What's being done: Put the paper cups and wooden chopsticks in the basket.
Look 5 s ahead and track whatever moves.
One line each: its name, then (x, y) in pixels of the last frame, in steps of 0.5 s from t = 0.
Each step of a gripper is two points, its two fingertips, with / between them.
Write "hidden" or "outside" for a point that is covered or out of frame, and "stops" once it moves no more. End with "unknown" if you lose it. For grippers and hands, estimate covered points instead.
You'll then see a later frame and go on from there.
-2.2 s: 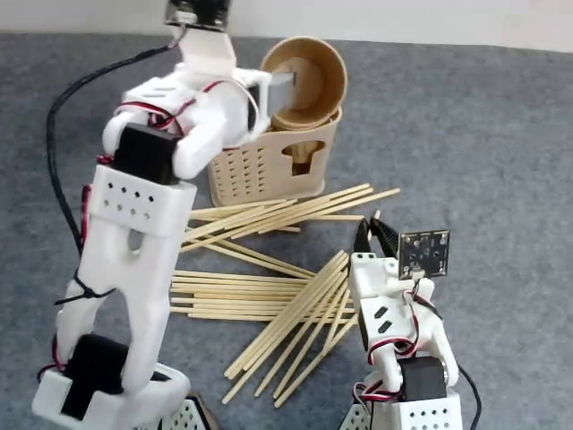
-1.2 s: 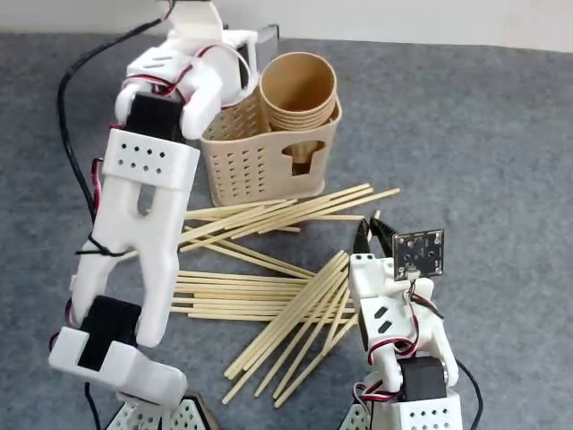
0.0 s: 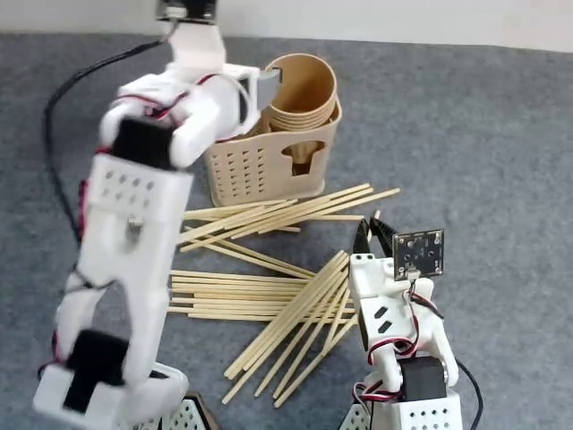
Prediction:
wooden chopstick: (351, 282) (351, 282) (351, 282) (351, 282) (351, 282) (351, 282) (351, 282) (351, 282) (352, 283) (358, 282) (368, 274)
left gripper: (249, 88)/(280, 71) (143, 127)/(177, 113) (118, 165)/(156, 149) (132, 217)/(170, 205) (136, 239)/(178, 229) (134, 240)/(179, 230) (126, 241)/(172, 230) (121, 242)/(166, 229) stops
right gripper: (364, 219)/(372, 219) (358, 221)/(366, 219) (348, 224)/(357, 222) (347, 231)/(356, 229) (346, 239)/(356, 238) (351, 250)/(361, 249) (355, 255)/(370, 255) (356, 250)/(375, 252) (360, 243)/(374, 245) (370, 235)/(378, 236) (383, 221)/(389, 223)

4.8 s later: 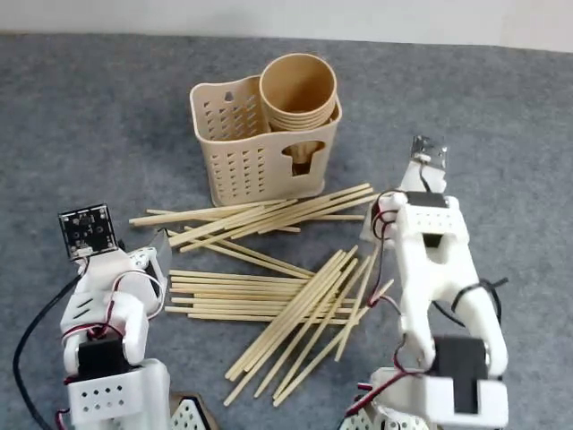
wooden chopstick: (364, 281) (373, 263) (377, 243) (341, 186) (327, 99) (251, 63) hidden hidden (224, 161) stops
right gripper: (378, 229)/(384, 231) (390, 210)/(397, 211) (397, 183)/(406, 185) (354, 134)/(364, 136) (334, 69)/(347, 72) (241, 28)/(254, 24) (227, 40)/(246, 29) (240, 71)/(262, 57) (290, 129)/(312, 119) (367, 238)/(387, 238) (367, 273)/(388, 276)

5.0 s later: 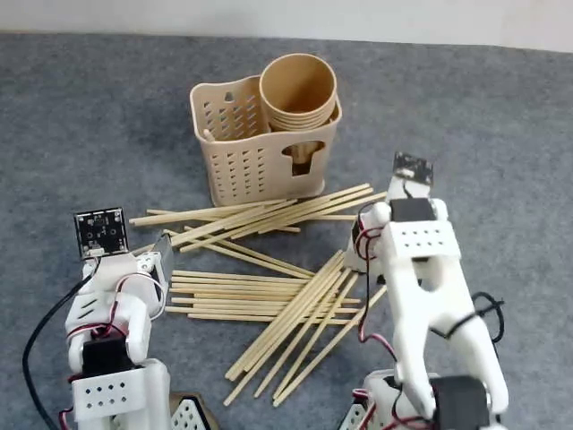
wooden chopstick: (333, 343) (338, 348) (343, 353) (350, 347) (352, 336) (332, 317) (311, 266) (308, 183) (291, 105) (266, 73) (241, 117)
right gripper: (367, 273)/(388, 276) (371, 279)/(386, 282) (375, 284)/(384, 287) (380, 277)/(387, 280) (380, 262)/(388, 265) (352, 245)/(362, 246) (329, 204)/(341, 204) (333, 142)/(344, 140) (319, 67)/(331, 65) (280, 22)/(291, 21) (232, 74)/(244, 73)

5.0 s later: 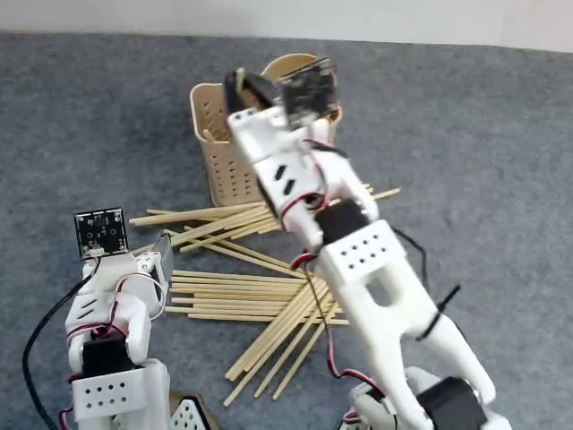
wooden chopstick: (241, 117) (231, 134) (221, 121) stops
wooden chopstick: (321, 327) (321, 327) (321, 327) (321, 327) (321, 327) (321, 327) (321, 327) (321, 327) (323, 329) (333, 339) (341, 317)
right gripper: (232, 74)/(244, 73) (210, 105)/(227, 100) (220, 101)/(244, 84) (271, 179)/(294, 164) (324, 241)/(345, 234) (347, 274)/(365, 273) (347, 280)/(364, 280) (347, 279)/(361, 280) (347, 278)/(359, 281) (348, 280)/(356, 282) (356, 253)/(364, 254)

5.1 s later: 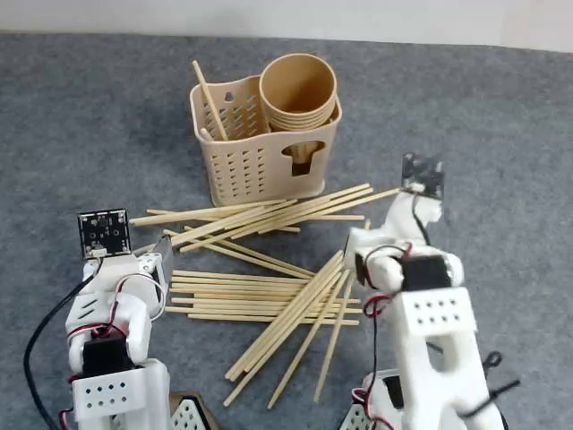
wooden chopstick: (342, 311) (338, 272) (318, 211) (322, 142) (273, 78) (232, 84) (240, 108) (255, 115) stops
right gripper: (358, 246)/(366, 247) (341, 205)/(351, 205) (324, 159)/(336, 159) (341, 109)/(355, 107) (282, 34)/(295, 32) (222, 33)/(241, 27) (233, 95)/(262, 85) (266, 168)/(295, 159) (319, 231)/(344, 227) (332, 267)/(354, 265) (334, 279)/(351, 278)

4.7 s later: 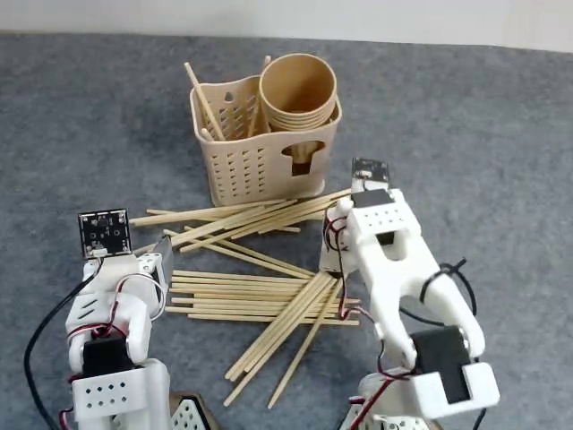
wooden chopstick: (312, 334) (312, 334) (325, 344) (325, 314) (302, 287) (289, 216) (276, 168) (261, 142) (247, 128) (226, 144) (218, 135)
right gripper: (331, 276)/(354, 275) (337, 280)/(350, 280) (338, 279)/(346, 280) (339, 250)/(347, 251) (318, 224)/(328, 223) (310, 167)/(322, 166) (291, 126)/(304, 125) (262, 102)/(275, 100) (239, 92)/(252, 88) (240, 123)/(268, 104) (268, 178)/(282, 174)

